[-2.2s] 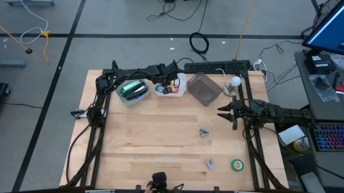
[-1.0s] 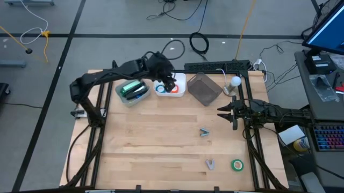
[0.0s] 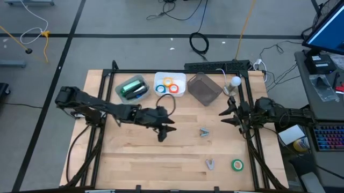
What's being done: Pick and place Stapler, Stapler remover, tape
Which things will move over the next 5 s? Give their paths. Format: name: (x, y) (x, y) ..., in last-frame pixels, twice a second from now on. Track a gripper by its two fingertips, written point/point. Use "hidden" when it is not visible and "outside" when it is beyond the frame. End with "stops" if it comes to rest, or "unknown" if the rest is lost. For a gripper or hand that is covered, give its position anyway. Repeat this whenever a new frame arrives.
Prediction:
robot's left gripper: (175, 123)/(176, 129) (155, 118)/(155, 124) (141, 114)/(141, 119) (137, 114)/(137, 120) stops
robot's right gripper: (221, 120)/(219, 115) (217, 124)/(215, 119) (215, 133)/(213, 129) (225, 156)/(225, 155) (241, 159)/(241, 159) (239, 163)/(239, 163) (240, 160)/(240, 160) stops

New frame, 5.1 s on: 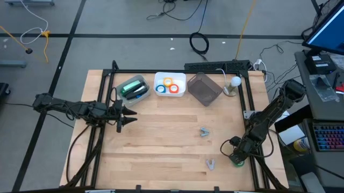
green tape roll: (239, 161) (236, 165) (208, 143) (203, 117) (197, 94) (185, 83) (179, 79) (178, 80) (177, 81) (177, 83) (177, 84)
robot's right gripper: (240, 160)/(241, 159) (237, 165)/(238, 165) (208, 145)/(208, 145) (198, 116)/(198, 116) (196, 92)/(197, 91) (185, 81)/(186, 80) (179, 76)/(180, 76) (175, 77)/(175, 76) (177, 79)/(177, 78) stops

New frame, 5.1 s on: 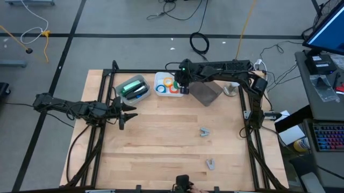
robot's right gripper: (177, 82)/(178, 79) (176, 83)/(176, 80) (175, 81)/(175, 78) (191, 109)/(191, 107) (204, 129)/(204, 127) (207, 131)/(207, 126) (205, 128)/(204, 124) (204, 129)/(203, 126) (203, 130)/(203, 127) stops

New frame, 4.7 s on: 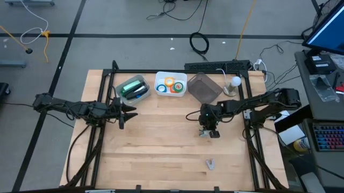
blue-gray staple remover: (204, 133) (204, 133) (204, 132) (204, 132) (204, 132) (204, 132) (202, 129) (196, 123) (190, 101) (195, 83) (202, 80)
robot's right gripper: (204, 130)/(204, 129) (203, 130)/(203, 129) (202, 130)/(202, 127) (202, 130)/(202, 127) (201, 129)/(201, 128) (201, 129)/(201, 128) (200, 127)/(200, 127) (194, 120)/(194, 120) (188, 99)/(188, 99) (195, 75)/(195, 75) (210, 74)/(210, 74)

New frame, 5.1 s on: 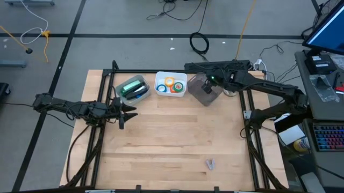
blue-gray staple remover: (203, 80) (204, 86) (203, 88) (204, 88) (203, 88) (202, 89) stops
robot's right gripper: (211, 76)/(211, 76) (209, 82)/(209, 82) (207, 85)/(207, 85) (206, 87)/(206, 87) (201, 83)/(201, 83) (199, 85)/(199, 85) (199, 86)/(199, 85) (198, 80)/(198, 78) (210, 113)/(210, 111) (221, 142)/(221, 139) (217, 157)/(216, 155)

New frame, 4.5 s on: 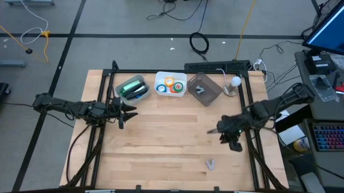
robot's right gripper: (221, 142)/(221, 139) (217, 157)/(216, 155) (220, 160)/(220, 159) (219, 170)/(219, 170) (217, 161)/(217, 161) (216, 163)/(218, 161) (213, 161)/(216, 158) (211, 163)/(214, 160) (212, 163)/(215, 161) stops

